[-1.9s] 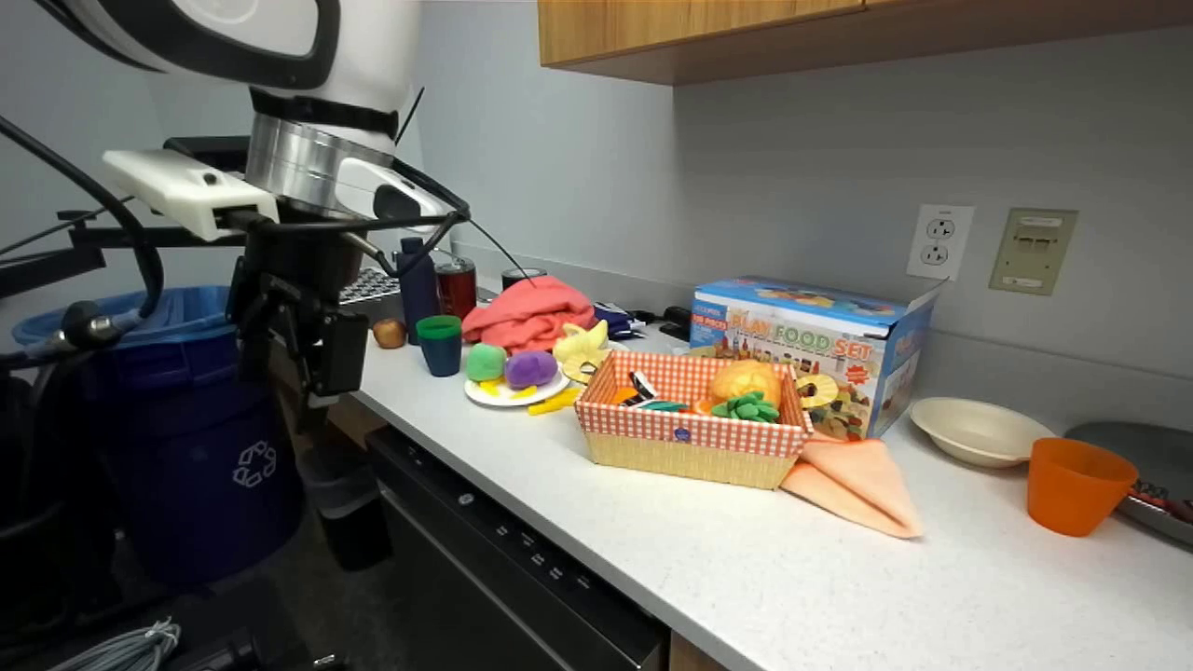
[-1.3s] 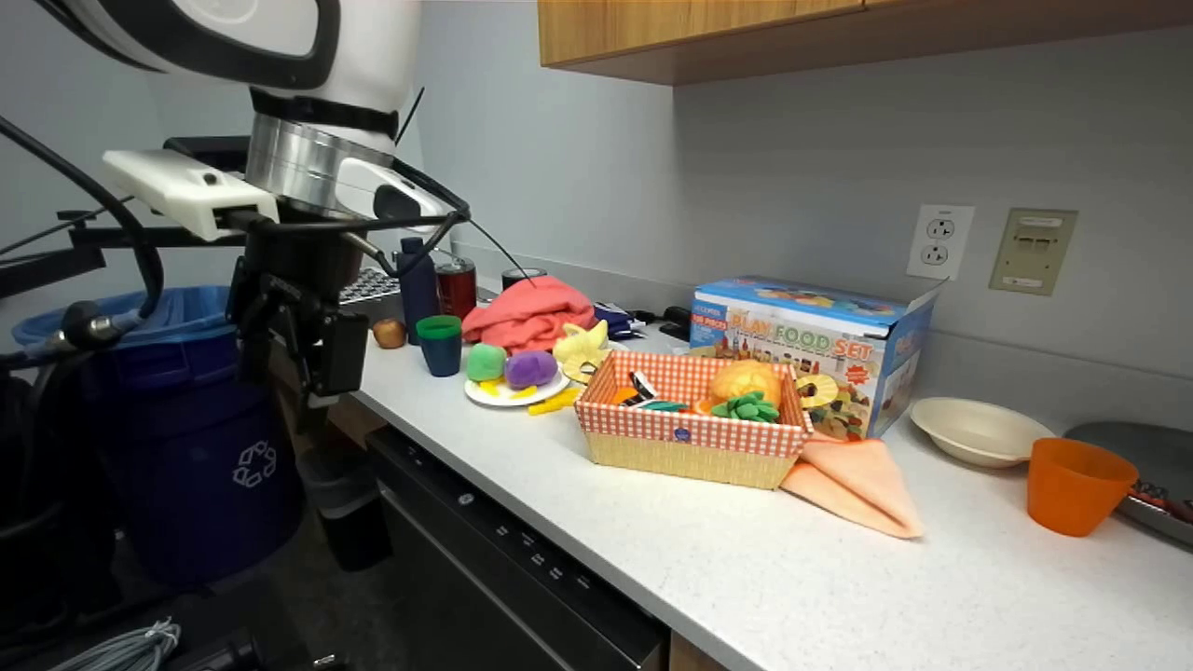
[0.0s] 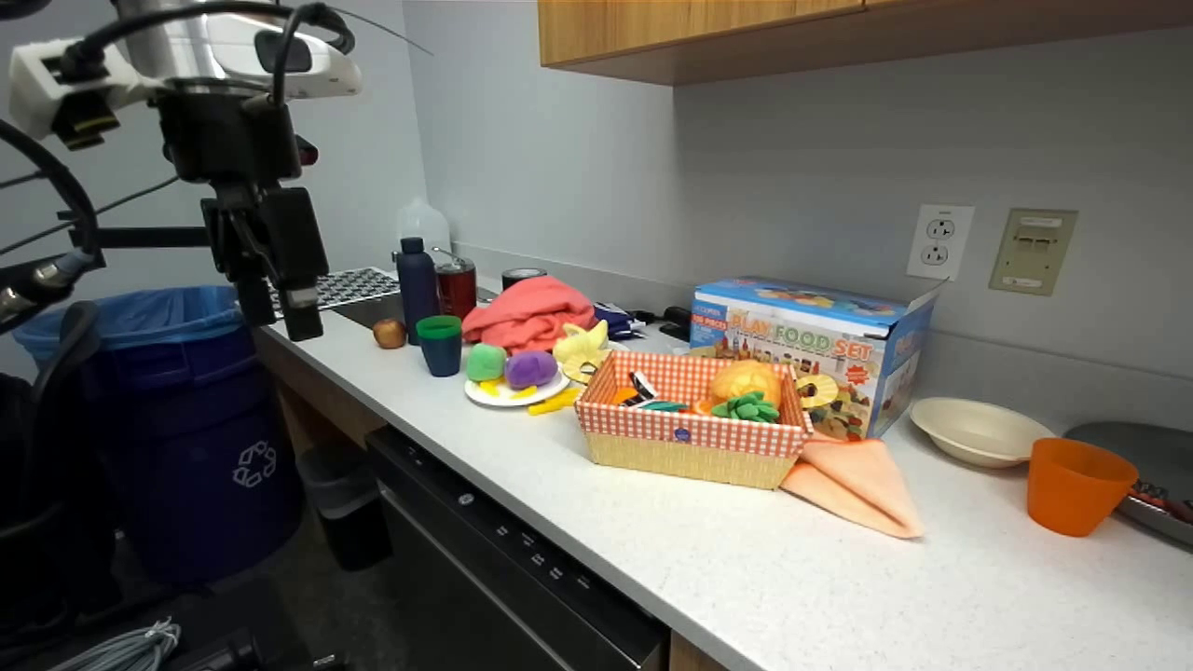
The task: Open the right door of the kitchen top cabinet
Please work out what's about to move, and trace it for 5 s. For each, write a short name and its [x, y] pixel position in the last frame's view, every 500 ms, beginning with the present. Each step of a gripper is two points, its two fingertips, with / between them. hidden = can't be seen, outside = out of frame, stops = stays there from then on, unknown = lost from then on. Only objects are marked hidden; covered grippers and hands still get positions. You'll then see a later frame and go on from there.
black robot gripper: [261, 321]/[304, 335] [299, 309]/[340, 322] [438, 226]/[482, 218] [477, 194]/[526, 177] outside outside outside outside outside outside outside

